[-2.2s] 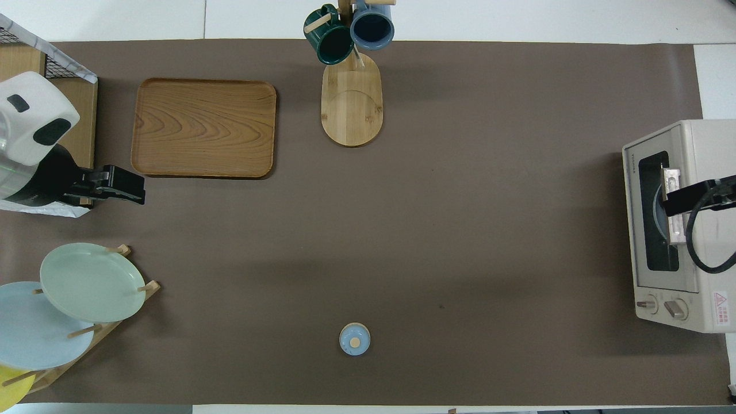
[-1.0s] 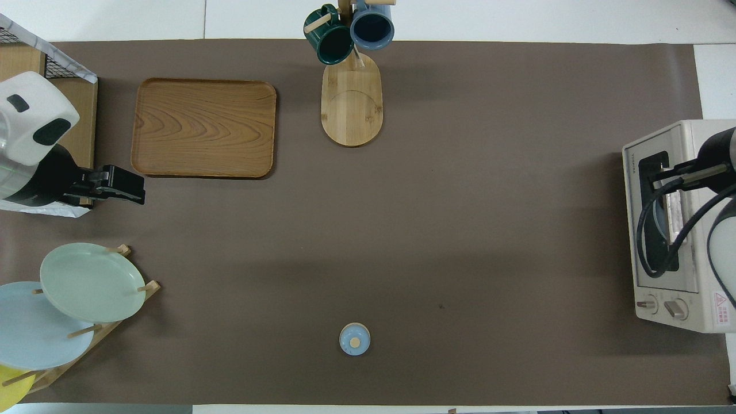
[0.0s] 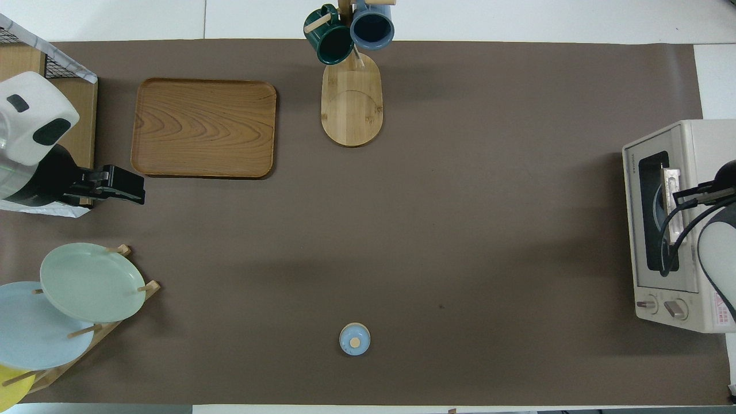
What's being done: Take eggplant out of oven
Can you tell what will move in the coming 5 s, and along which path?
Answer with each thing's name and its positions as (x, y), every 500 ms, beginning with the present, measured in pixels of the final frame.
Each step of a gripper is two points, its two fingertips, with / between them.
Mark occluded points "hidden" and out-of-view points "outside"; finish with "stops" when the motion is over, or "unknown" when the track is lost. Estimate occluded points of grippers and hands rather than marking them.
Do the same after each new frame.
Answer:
toaster oven door: (661, 209) (661, 209) (661, 209) (661, 209) (661, 209) (661, 209) (657, 209) (642, 209) (615, 212) (599, 215) (596, 216)
robot's right gripper: (690, 196)/(689, 196) (673, 201)/(672, 201) (654, 206)/(653, 206) (656, 201)/(655, 201) (671, 206)/(670, 206) (673, 209)/(672, 209) (664, 209)/(664, 209) (638, 209)/(638, 209) (578, 211)/(577, 212) (555, 215)/(554, 215) (550, 208)/(549, 208)

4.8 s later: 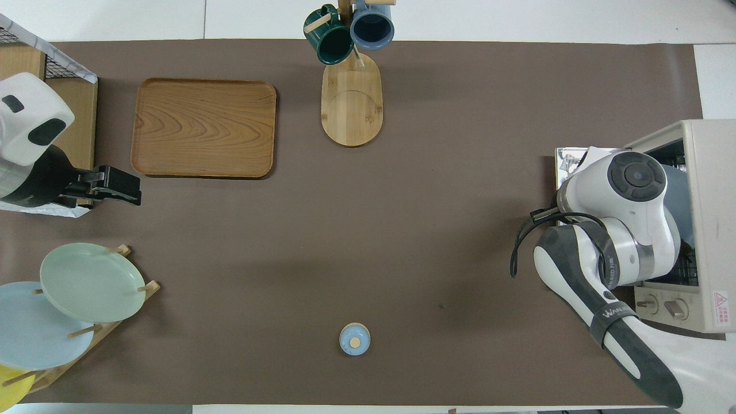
light blue plate: (687, 208) (687, 208) hidden (651, 208) (646, 208) (635, 206) hidden (410, 232) (380, 234) (375, 233) (371, 232)
dark purple eggplant: hidden hidden hidden hidden hidden hidden hidden (413, 236) (381, 238) (376, 235) (373, 232)
robot's left gripper: (134, 197)/(72, 200) (134, 197)/(72, 200) (134, 195)/(72, 198) (134, 195)/(72, 198) (134, 195)/(72, 198) (134, 195)/(72, 198) (132, 183)/(70, 187) (125, 178)/(64, 184) (119, 175)/(58, 182) (140, 178)/(82, 184) (221, 197)/(168, 209)
robot's right gripper: (551, 214)/(551, 215) (588, 202)/(568, 207) (618, 223)/(602, 225) (617, 221)/(602, 225) (615, 224)/(614, 224) (567, 213)/(566, 214) (462, 228)/(461, 228) (350, 250)/(349, 250) (337, 240)/(336, 240) (362, 225)/(351, 226) (489, 204)/(489, 204)

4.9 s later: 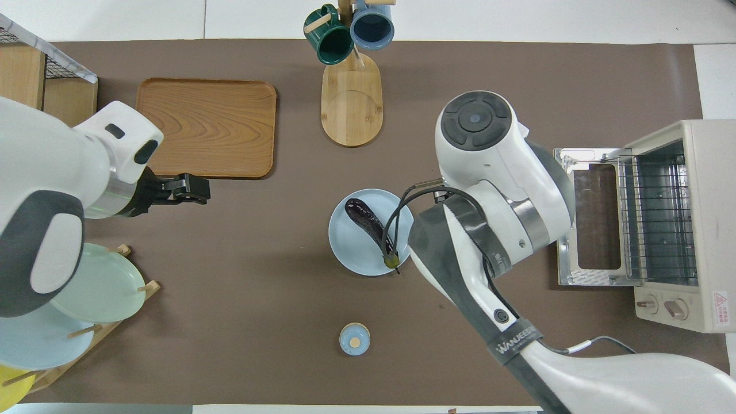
toaster oven door: (596, 216) (596, 216) (596, 216) (597, 216) (601, 215) (620, 211) (642, 209) (661, 209) stops
dark purple eggplant: (373, 232) (373, 232) (373, 232) (372, 232) (372, 231) (367, 220) (355, 201) (272, 154) (199, 131) (200, 113) (198, 113)
robot's left gripper: (197, 195)/(142, 203) (306, 202)/(262, 224) (380, 218)/(345, 244) (389, 227)/(358, 253) (385, 229)/(364, 247) (376, 221)/(365, 230) (353, 191)/(341, 201) (272, 146)/(258, 154) (205, 134)/(191, 138) (208, 114)/(195, 116) (206, 119)/(193, 120)
robot's right gripper: (469, 202)/(469, 202) (521, 214)/(520, 215) (539, 220)/(539, 221) (552, 223)/(552, 223) (554, 223)/(553, 223) (593, 206)/(593, 206) (654, 203)/(653, 203) (675, 210)/(674, 210) (664, 198)/(653, 201) (687, 194)/(639, 206) (694, 190)/(635, 205)

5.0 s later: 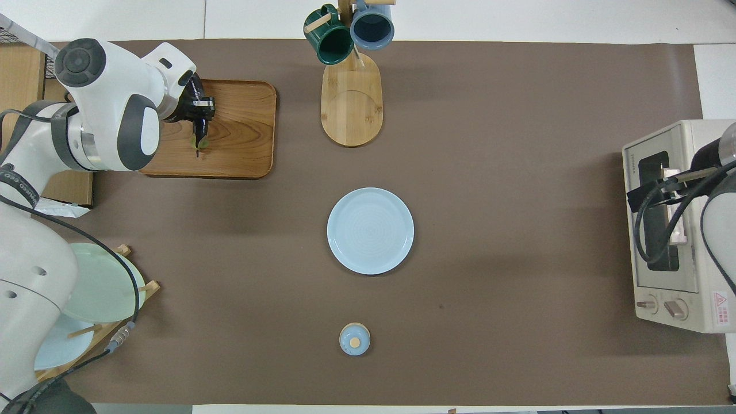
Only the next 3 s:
robot's left gripper: (206, 120)/(193, 121) (212, 127)/(199, 128) (217, 121)/(178, 124) (166, 118)/(117, 123) (104, 168)/(39, 174) (119, 193)/(56, 201) (117, 188)/(55, 195)

